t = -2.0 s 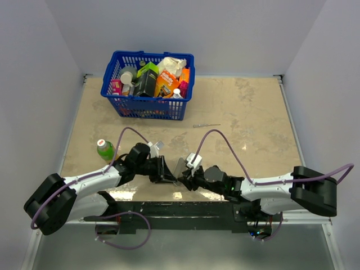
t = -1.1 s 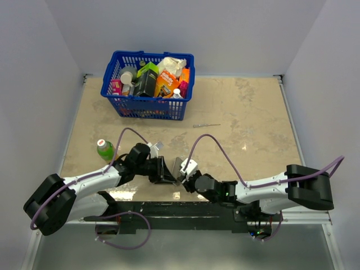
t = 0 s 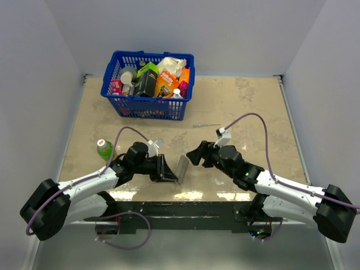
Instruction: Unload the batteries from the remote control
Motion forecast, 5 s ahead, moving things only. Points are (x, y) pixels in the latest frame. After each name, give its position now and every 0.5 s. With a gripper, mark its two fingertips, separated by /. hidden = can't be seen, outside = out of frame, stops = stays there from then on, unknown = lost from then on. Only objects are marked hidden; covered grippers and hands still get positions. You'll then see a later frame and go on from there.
grey remote control: (182, 169) (185, 163) (187, 159) (187, 157) (186, 157) (186, 157) (186, 158) (187, 159) (188, 159) (188, 161) (187, 173)
small grey battery cover: (181, 173) (184, 167) (186, 163) (187, 161) (186, 161) (186, 161) (186, 162) (186, 163) (186, 163) (187, 165) (187, 177)
robot's left gripper: (176, 180)/(177, 179) (179, 174)/(180, 174) (181, 171)/(182, 171) (181, 171)/(182, 170) (181, 171)/(181, 171) (180, 173)/(181, 172) (180, 173)/(181, 173) (180, 174)/(181, 173) (181, 174)/(181, 174) (178, 168)/(182, 169) (168, 148)/(175, 156)
robot's right gripper: (187, 154)/(199, 154) (183, 162)/(191, 166) (184, 157)/(188, 162) (188, 150)/(192, 153) (186, 146)/(188, 147) (185, 150)/(187, 150) (185, 150)/(187, 150) (186, 150)/(187, 150) (186, 149)/(187, 149) (186, 147)/(187, 147) (182, 165)/(183, 165)

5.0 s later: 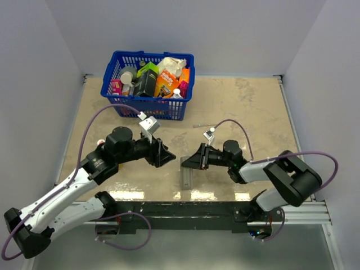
robot's left gripper: (168, 149)/(176, 156) (179, 167)/(184, 178) (183, 169)/(188, 182) (183, 175)/(187, 188) (182, 176)/(186, 188) (182, 175)/(186, 187) (183, 176)/(187, 187) (184, 176)/(188, 187) (184, 175)/(188, 185) (183, 173)/(187, 184) (182, 171)/(186, 181)
robot's right gripper: (182, 164)/(183, 164) (180, 165)/(181, 166) (181, 170)/(182, 173) stops

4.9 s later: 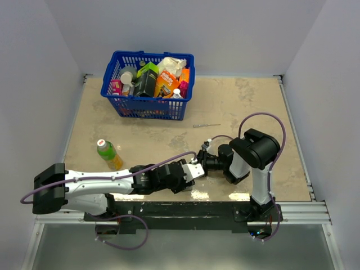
grey remote control: (187, 175) (187, 173) (187, 161) (187, 161) (186, 166) (186, 156) (188, 163) stops
small grey battery cover: hidden hidden hidden (186, 164) hidden (148, 173) (148, 173) (148, 173) hidden hidden (148, 173)
robot's left gripper: (182, 171)/(186, 182) (179, 168)/(185, 178) (172, 156)/(180, 164) (169, 155)/(177, 163) (163, 149)/(172, 156) (163, 144)/(176, 150) (161, 151)/(172, 160) (164, 153)/(174, 164) (157, 148)/(168, 160) (153, 146)/(164, 158) (153, 147)/(164, 158)
robot's right gripper: (182, 170)/(183, 172) (181, 166)/(182, 169) (184, 153)/(185, 156) (186, 154)/(186, 157) (186, 158)/(187, 160) (185, 148)/(186, 148) (183, 156)/(185, 155) (183, 159)/(187, 157) (191, 136)/(201, 135) (202, 115)/(212, 116) (201, 122)/(210, 123)

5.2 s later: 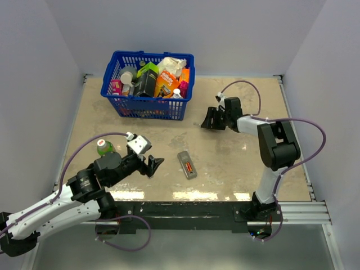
thin clear-handled screwdriver: (206, 125) (204, 129) (205, 129) (207, 131) (203, 134) (197, 140) (193, 146) (194, 148) (192, 146) (188, 146) (184, 146)
robot's left gripper: (153, 147)/(164, 158) (152, 147)/(164, 158) (151, 145)/(163, 156) (149, 145)/(161, 155) (159, 147)/(169, 155) (186, 145)/(193, 154) (195, 146)/(199, 153) (198, 148)/(199, 150) (196, 148)/(197, 149) (187, 146)/(188, 148) (184, 147)/(185, 148)
robot's right gripper: (202, 126)/(210, 127) (204, 129)/(211, 130) (200, 123)/(206, 122) (203, 122)/(204, 121) (203, 120)/(203, 120) (187, 128)/(187, 128) (192, 131)/(192, 131) (192, 132)/(192, 132) (191, 134)/(192, 131) (187, 121)/(196, 118) (183, 131)/(190, 129)

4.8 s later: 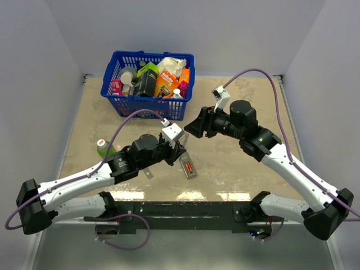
thin clear-handled screwdriver: (184, 145) (183, 147) (182, 147) (190, 151) (196, 157) (195, 155) (197, 154) (198, 155) (197, 155) (196, 156) (194, 157)
robot's left gripper: (185, 148)/(186, 149) (184, 149)/(185, 150) (184, 149)/(185, 150) (177, 143)/(188, 154) (172, 140)/(187, 151) (168, 145)/(182, 148) (172, 152)/(184, 154) (174, 155)/(184, 156) (178, 158)/(186, 159) (180, 160)/(187, 160) (180, 163)/(186, 163)
robot's right gripper: (185, 127)/(194, 124) (181, 134)/(187, 132) (184, 138)/(185, 137) (193, 140)/(194, 140) (198, 149)/(199, 148) (197, 146)/(199, 145) (200, 145)/(202, 145) (201, 147)/(203, 146) (200, 147)/(201, 146) (198, 148)/(199, 147) (195, 150)/(197, 150)

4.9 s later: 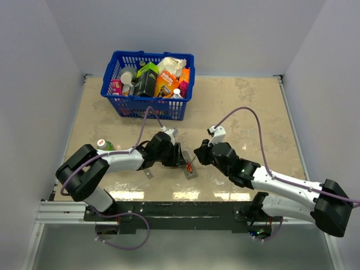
thin clear-handled screwdriver: (195, 157) (192, 157) (192, 159) (196, 157) (196, 157) (193, 157) (196, 158) (199, 158) (194, 159) (188, 163) (191, 166)
robot's right gripper: (196, 150)/(198, 150) (190, 152)/(192, 151) (189, 154)/(191, 153) (198, 150)/(200, 150) (198, 150)/(199, 150) (188, 152)/(190, 151) (196, 152)/(198, 152) (203, 152)/(204, 152) (192, 153)/(194, 152) (186, 157)/(188, 157) (188, 159)/(190, 159)

